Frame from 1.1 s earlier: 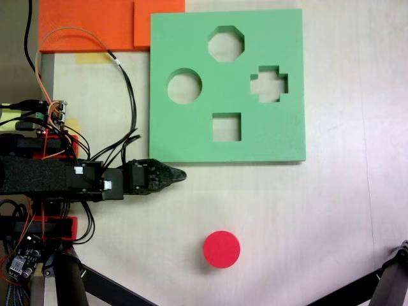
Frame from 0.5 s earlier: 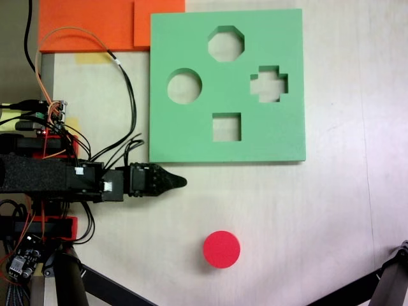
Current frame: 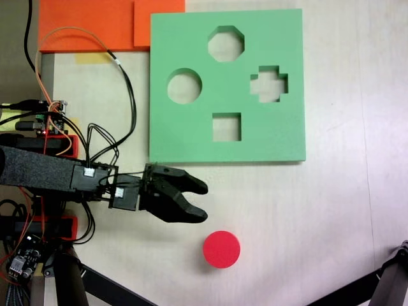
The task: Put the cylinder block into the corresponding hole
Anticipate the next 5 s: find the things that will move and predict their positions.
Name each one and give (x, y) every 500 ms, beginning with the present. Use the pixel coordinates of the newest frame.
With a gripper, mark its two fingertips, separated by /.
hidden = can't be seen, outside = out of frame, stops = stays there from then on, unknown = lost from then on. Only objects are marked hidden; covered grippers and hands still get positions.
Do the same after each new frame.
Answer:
red cylinder block: (221, 249) (221, 249) (221, 249) (222, 249) (228, 248) (229, 220) (218, 155) (181, 81) (177, 80) (182, 76) (184, 80)
black robot gripper: (206, 190)/(206, 217) (209, 188)/(204, 224) (211, 201)/(194, 243) (226, 220)/(200, 264) (246, 229)/(221, 271) (244, 204)/(230, 246) (226, 133)/(230, 179) (177, 59)/(204, 98) (171, 60)/(200, 95) (175, 58)/(204, 91) (170, 69)/(197, 106)

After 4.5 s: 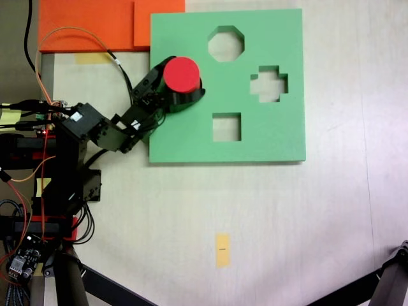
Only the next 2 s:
black robot gripper: (175, 58)/(204, 91) (170, 69)/(197, 106) (174, 103)/(193, 133) (190, 171)/(193, 178) (190, 192)/(190, 194)

